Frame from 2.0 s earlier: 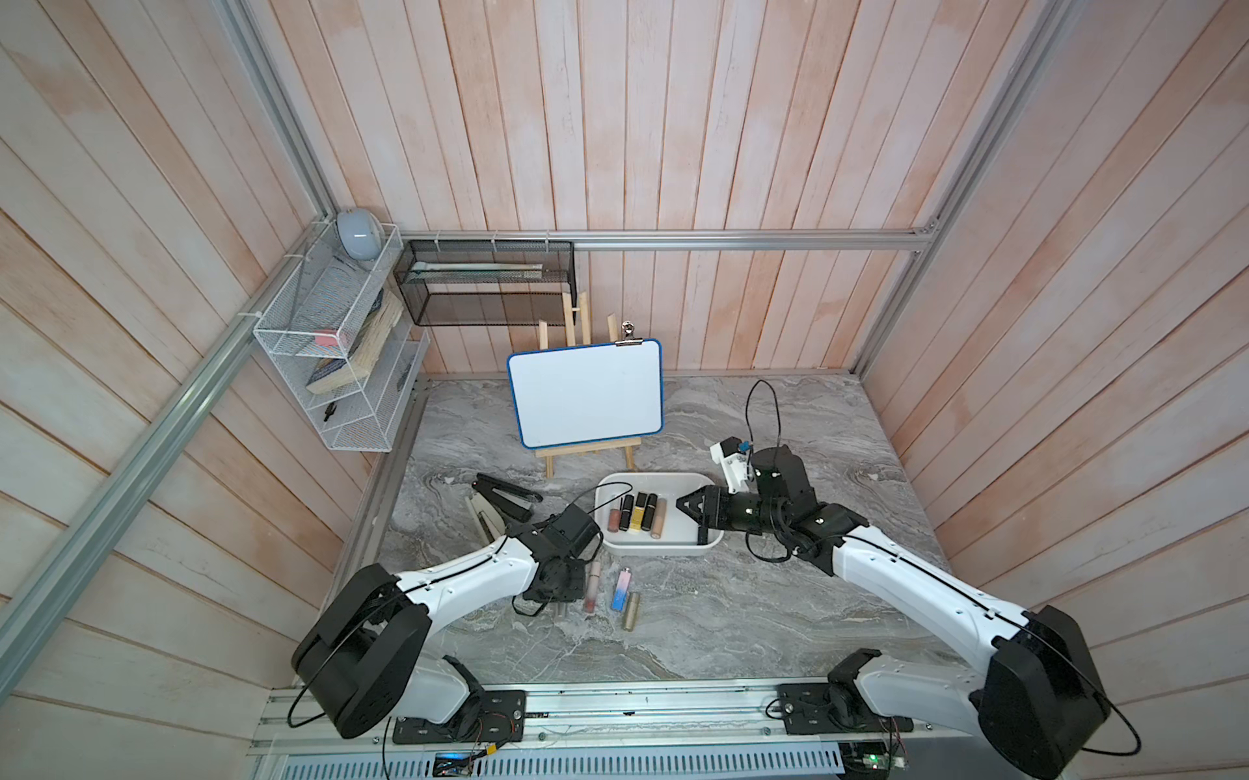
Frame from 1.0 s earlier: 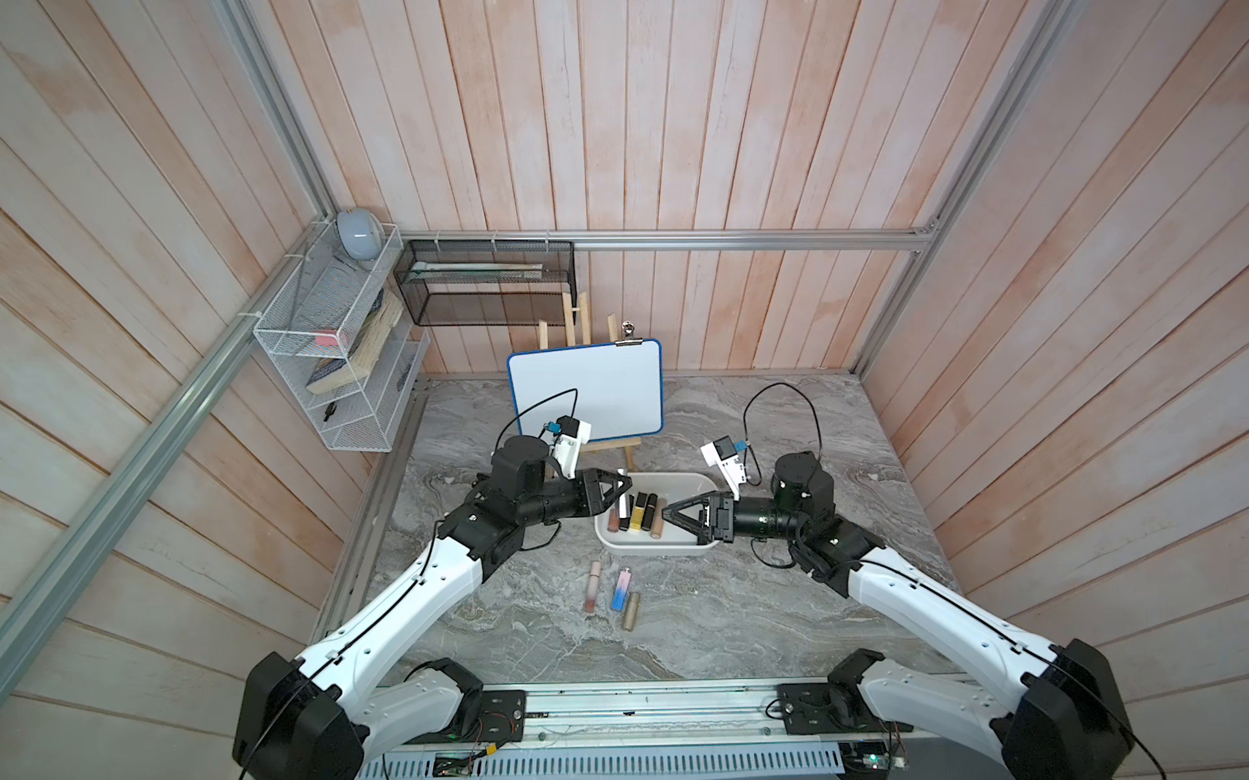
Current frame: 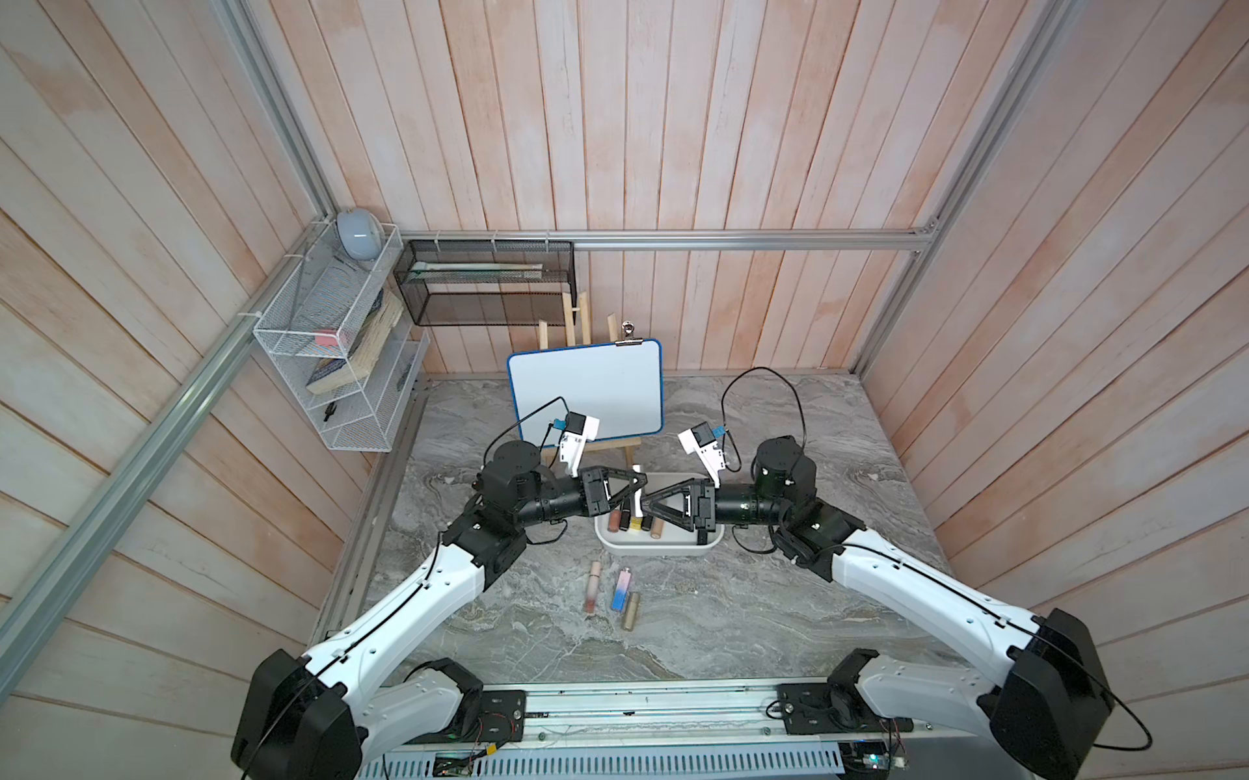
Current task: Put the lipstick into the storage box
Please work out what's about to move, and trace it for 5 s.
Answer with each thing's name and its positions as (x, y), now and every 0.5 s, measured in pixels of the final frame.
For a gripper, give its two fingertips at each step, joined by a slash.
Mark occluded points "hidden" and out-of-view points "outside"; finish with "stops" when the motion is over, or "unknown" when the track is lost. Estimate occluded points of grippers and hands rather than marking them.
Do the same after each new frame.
silver lipstick tube: (638, 493) (641, 495) (644, 494) (658, 477) (678, 475) (687, 486) hidden hidden (673, 511) stops
robot's left gripper: (640, 481)/(646, 480) (647, 486)/(652, 486) (638, 488)/(656, 488) (617, 489)/(644, 491) (595, 502)/(629, 499) (573, 526)/(612, 518) (563, 545)/(604, 535) (560, 555)/(602, 545) (557, 563)/(600, 553) (558, 567)/(601, 557) (549, 586)/(593, 581)
robot's right gripper: (642, 505)/(646, 501) (634, 508)/(637, 506) (634, 508)/(636, 506) (648, 481)/(652, 481) (669, 484)/(676, 484) (678, 498)/(687, 498) (674, 518)/(683, 519) (671, 518)/(680, 519) (668, 515)/(679, 516) (668, 515)/(682, 516) (674, 491)/(689, 492)

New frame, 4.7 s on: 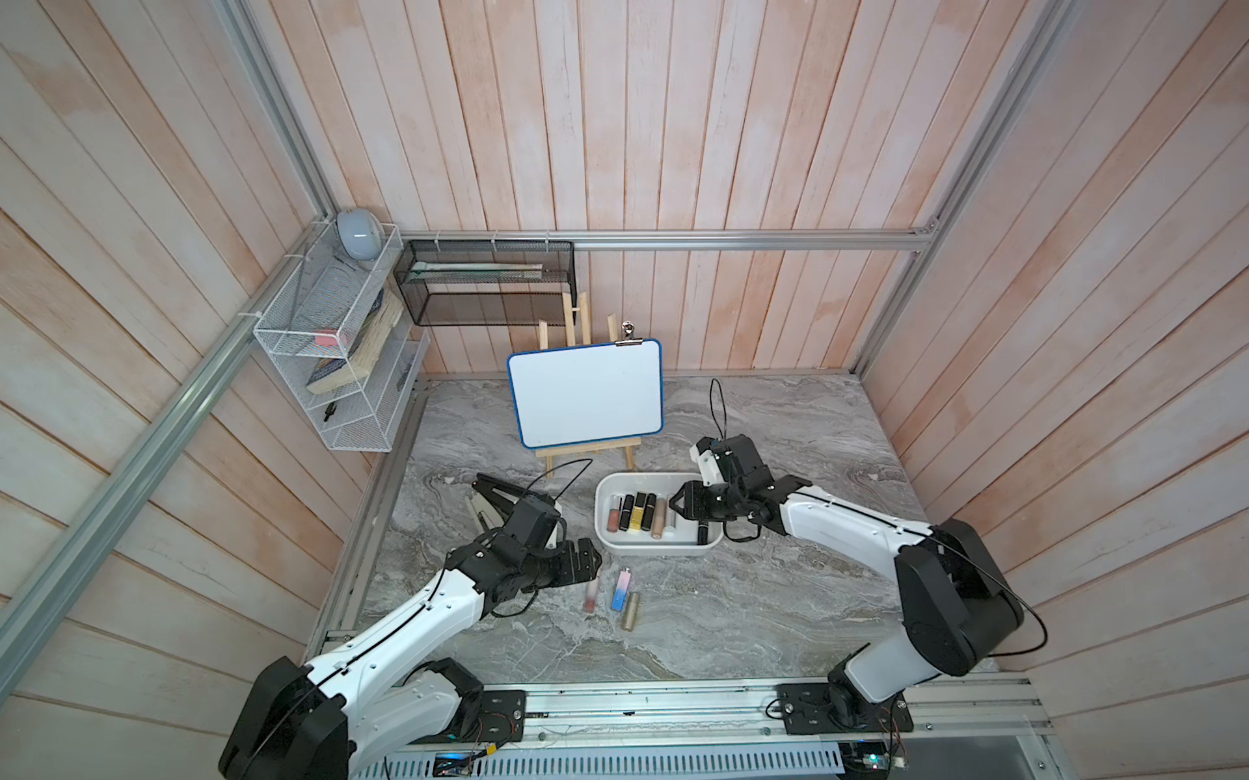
pink lip gloss tube: (591, 587) (591, 587) (591, 587) (591, 587) (586, 587) (581, 587) (577, 575) (588, 549) (609, 522) (616, 517) (617, 516)
robot's left gripper: (556, 570)/(600, 561) (555, 581)/(596, 578) (565, 573)/(601, 573) (572, 576)/(603, 577) (569, 581)/(598, 583) (576, 579)/(589, 580) (567, 576)/(578, 576) (588, 525)/(597, 525) (610, 505)/(617, 505) stops
robot's right gripper: (670, 504)/(684, 505) (675, 493)/(689, 493) (679, 495)/(694, 495) (680, 498)/(695, 498) (680, 498)/(695, 498) (681, 500)/(696, 500) (672, 504)/(691, 504) (648, 525)/(659, 522) (627, 542)/(633, 533) (616, 534)/(620, 526) (613, 534)/(615, 531)

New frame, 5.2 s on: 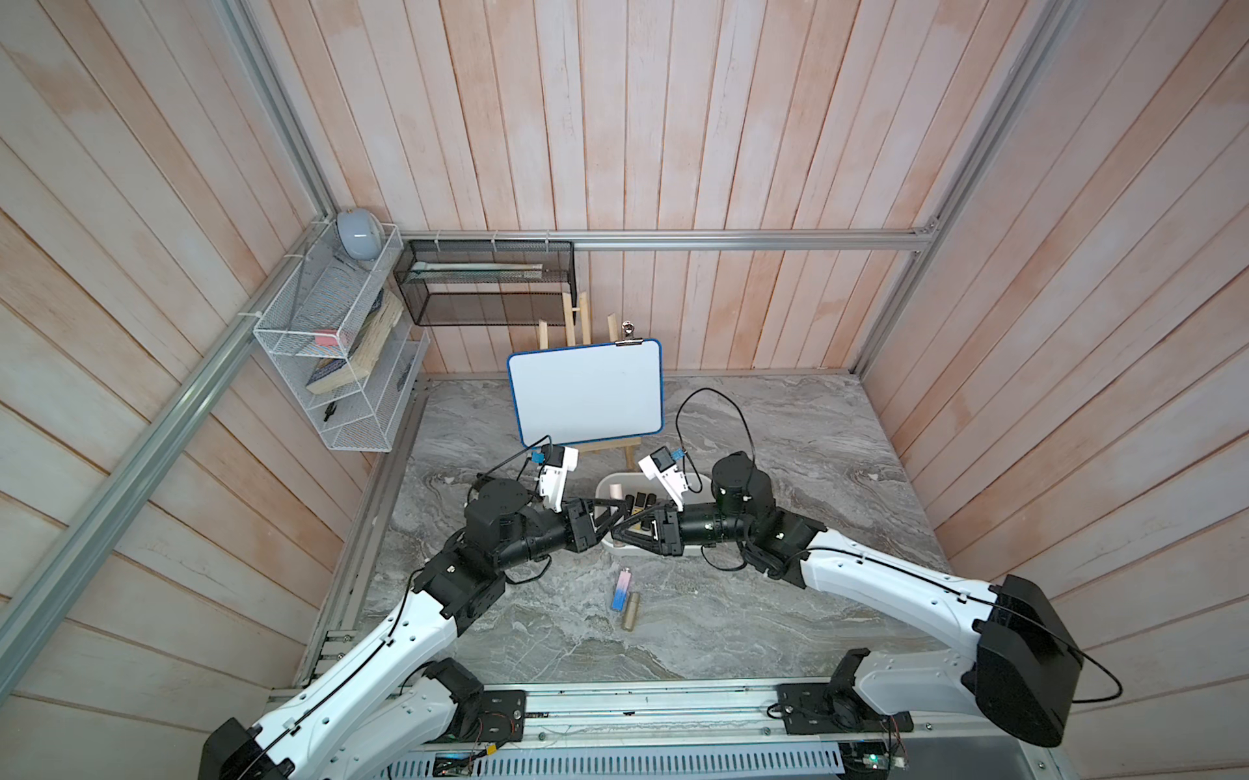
pink lip gloss tube: (617, 515) (656, 486) (693, 485) (690, 504) (688, 512) (687, 513) (685, 515) (690, 515) stops
robot's left gripper: (616, 506)/(626, 506) (601, 509)/(624, 512) (580, 528)/(610, 527) (583, 557)/(616, 558) (588, 572)/(622, 577) (594, 575)/(628, 582) (603, 576)/(633, 584) (604, 574)/(629, 581) (603, 576)/(619, 581) (604, 576)/(615, 579) (601, 556)/(613, 559)
robot's right gripper: (612, 533)/(615, 530) (649, 498)/(654, 498) (689, 493)/(696, 494) (683, 510)/(691, 511) (680, 514)/(688, 515) (676, 512)/(689, 513) (681, 488)/(696, 489) stops

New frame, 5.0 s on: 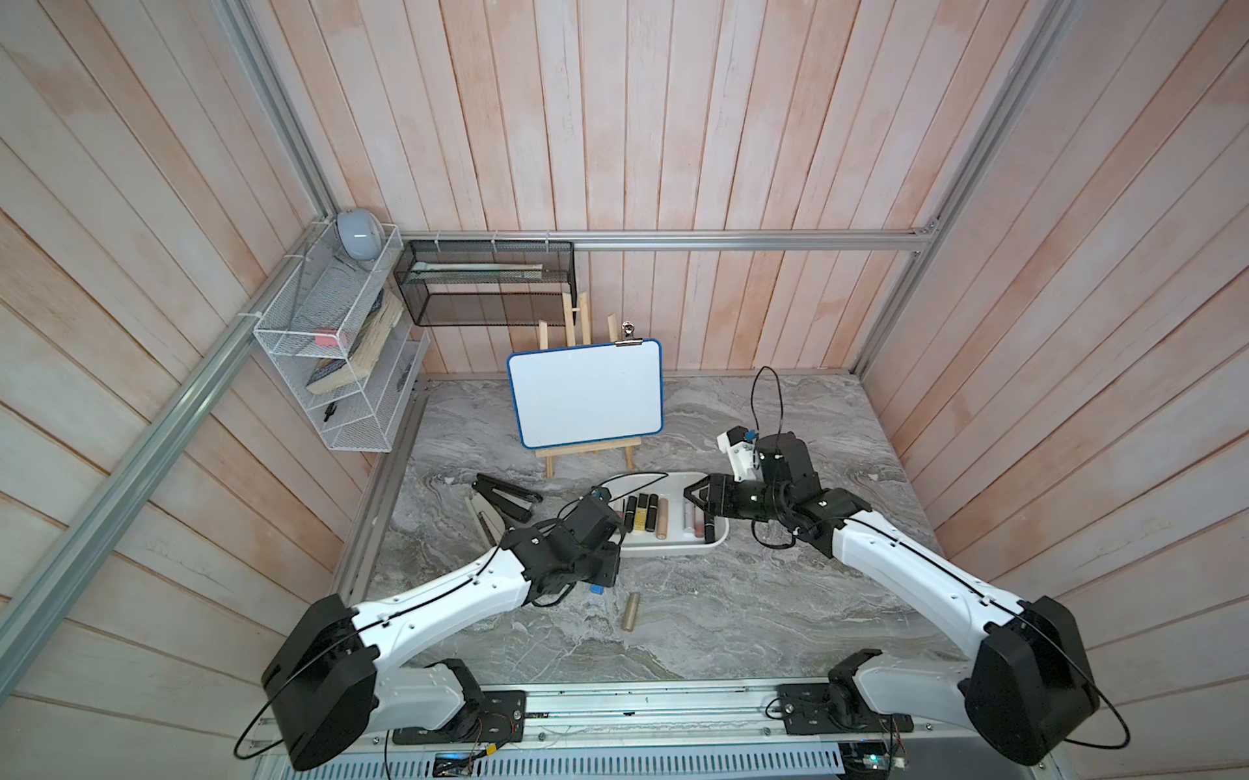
pink and blue lipstick: (601, 573) (607, 540) (624, 509) (626, 512) (626, 513) (626, 513) (633, 503) (663, 486) (689, 493) (685, 501) (678, 504)
robot's left gripper: (601, 556)/(613, 559) (605, 521)/(615, 521) (625, 490)/(629, 490) (630, 489)/(632, 490) (630, 490)/(632, 491) (630, 491)/(633, 492) (623, 496)/(636, 500) (601, 497)/(619, 501) (577, 528)/(608, 522) (575, 559)/(617, 558) (583, 571)/(629, 578)
robot's right gripper: (685, 492)/(700, 494) (674, 494)/(686, 495) (653, 517)/(655, 511) (635, 523)/(636, 516) (625, 521)/(624, 515) (621, 519)/(621, 516) (623, 514)/(624, 511) (660, 486)/(664, 485) (681, 496)/(690, 496) (677, 508)/(686, 507) (674, 512)/(684, 511)

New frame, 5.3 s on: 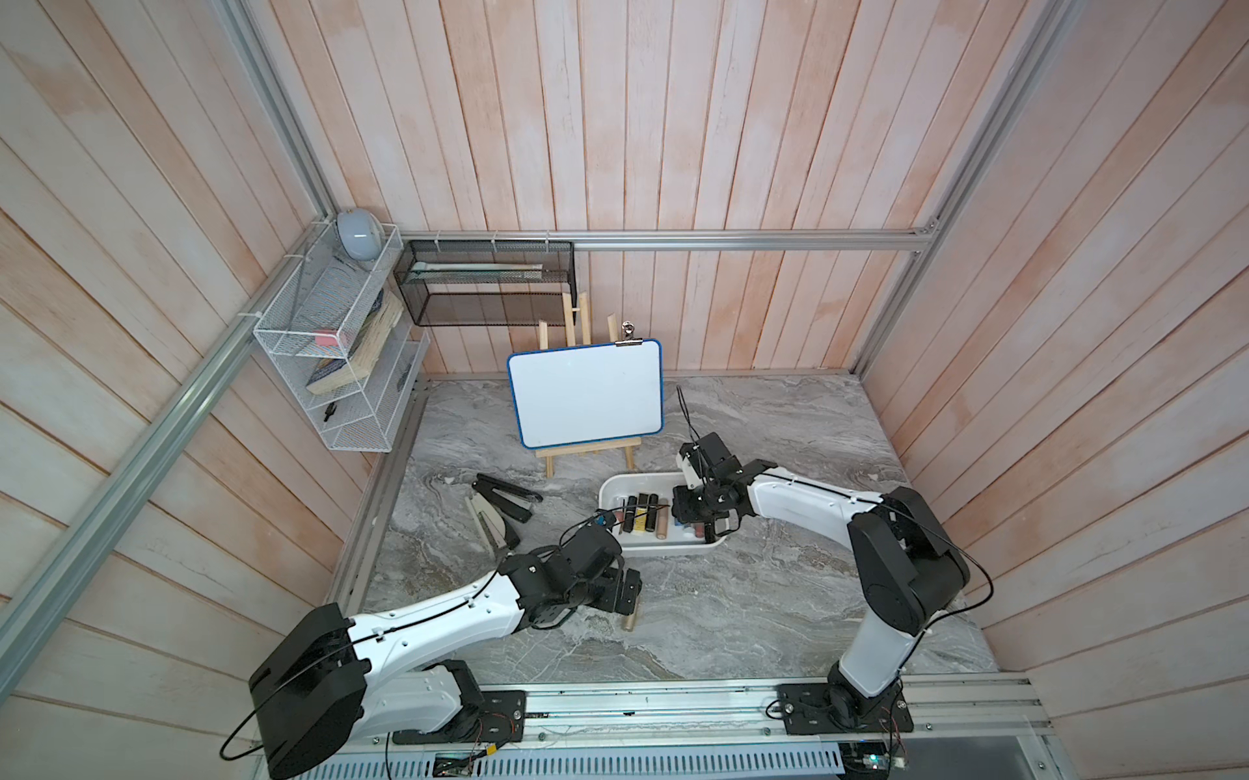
gold lipstick tube: (630, 610) (630, 610) hidden hidden hidden hidden hidden (615, 542) (626, 521) (634, 508) (637, 508)
robot's left gripper: (593, 574)/(639, 586) (598, 576)/(644, 592) (605, 580)/(644, 595) (614, 586)/(646, 602) (614, 599)/(636, 609) (623, 601)/(639, 608) (625, 600)/(636, 605) (616, 554)/(627, 556) (629, 507)/(637, 507) (647, 489)/(651, 489) (649, 487)/(653, 486)
robot's right gripper: (672, 512)/(683, 511) (670, 509)/(683, 508) (678, 490)/(693, 489) (689, 505)/(704, 505) (691, 505)/(706, 505) (692, 504)/(707, 503) (692, 504)/(707, 503) (694, 498)/(709, 499) (688, 500)/(696, 498) (673, 513)/(675, 509) (652, 514)/(654, 509)

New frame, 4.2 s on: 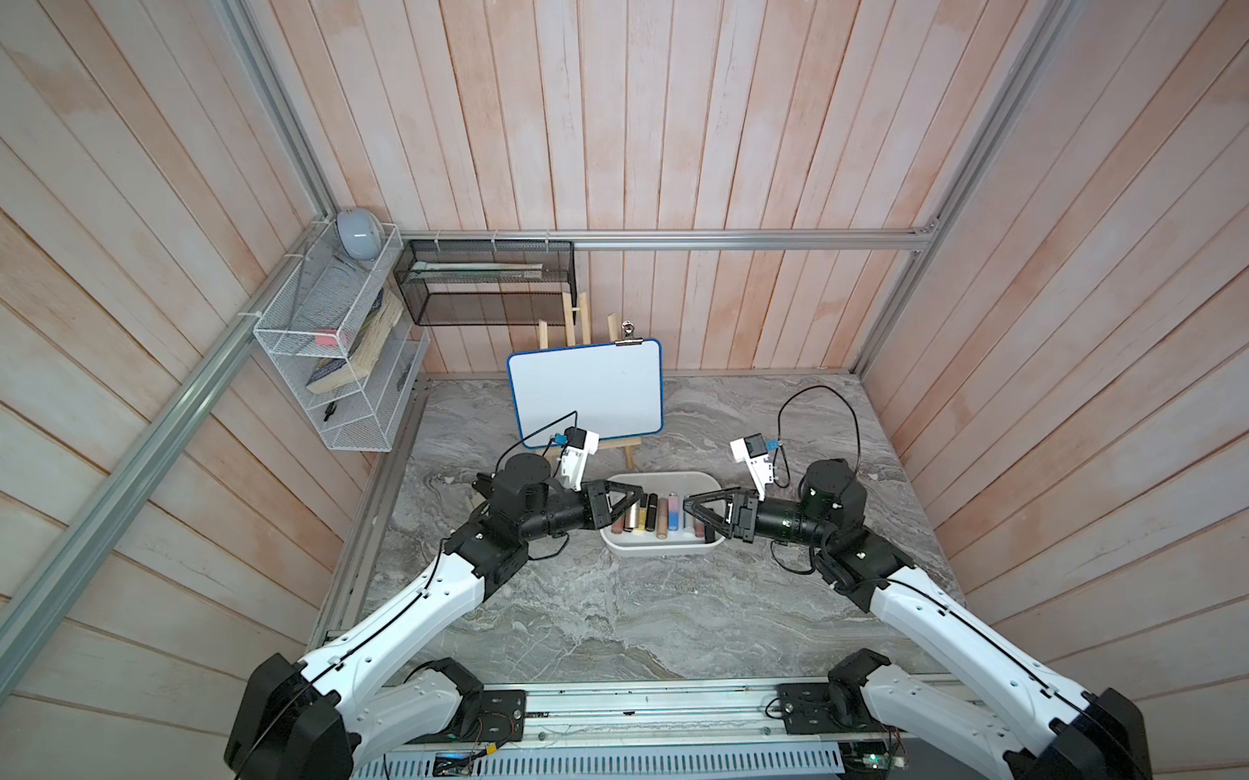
gold lipstick tube: (632, 509) (635, 508) (638, 507) (648, 504) (665, 498) (682, 493) (693, 501) hidden hidden hidden hidden
robot's left gripper: (635, 494)/(642, 493) (648, 487)/(652, 486) (649, 486)/(653, 486) (649, 486)/(652, 486) (643, 490)/(655, 490) (606, 495)/(629, 495) (563, 522)/(599, 518) (552, 533)/(590, 528) stops
robot's right gripper: (685, 504)/(690, 501) (663, 514)/(666, 511) (647, 511)/(650, 506) (639, 511)/(641, 509) (639, 507)/(641, 505) (676, 486)/(683, 487) (687, 508)/(696, 509) (683, 514)/(691, 514) stops

